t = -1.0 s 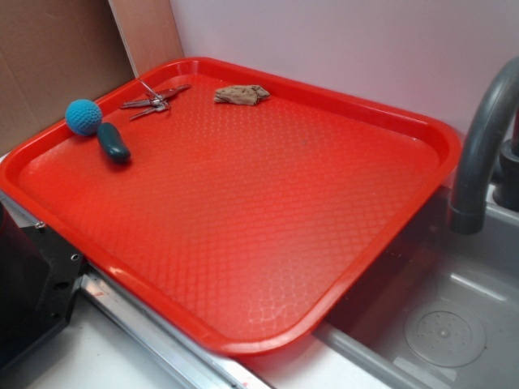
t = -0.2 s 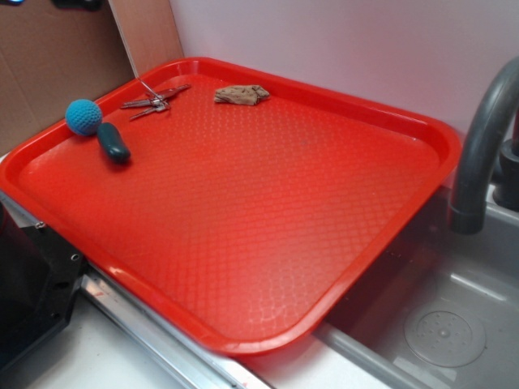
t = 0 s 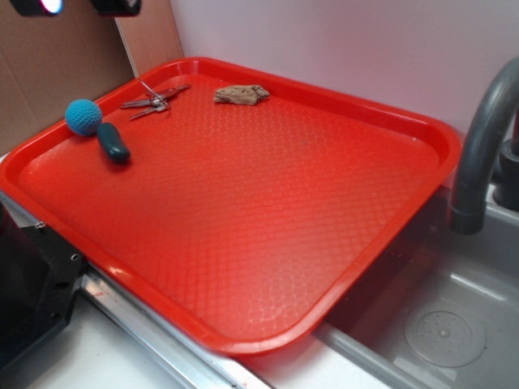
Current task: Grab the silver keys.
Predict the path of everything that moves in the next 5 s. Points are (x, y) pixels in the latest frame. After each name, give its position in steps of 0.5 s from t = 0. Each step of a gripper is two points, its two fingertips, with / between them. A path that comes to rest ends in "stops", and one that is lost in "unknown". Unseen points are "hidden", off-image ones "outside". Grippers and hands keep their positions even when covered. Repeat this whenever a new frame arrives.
silver keys on a ring: (155, 100) (155, 100) (155, 100) (155, 100) (155, 100) (154, 100) (153, 100) (154, 91) (204, 53) (168, 43) (112, 24)
robot's right gripper: outside (68, 31)/(130, 19) (73, 40)/(134, 28) (111, 69)/(168, 54) (128, 92)/(179, 81) (141, 95)/(178, 88) (146, 94)/(162, 92) (139, 35)/(154, 35) outside outside outside

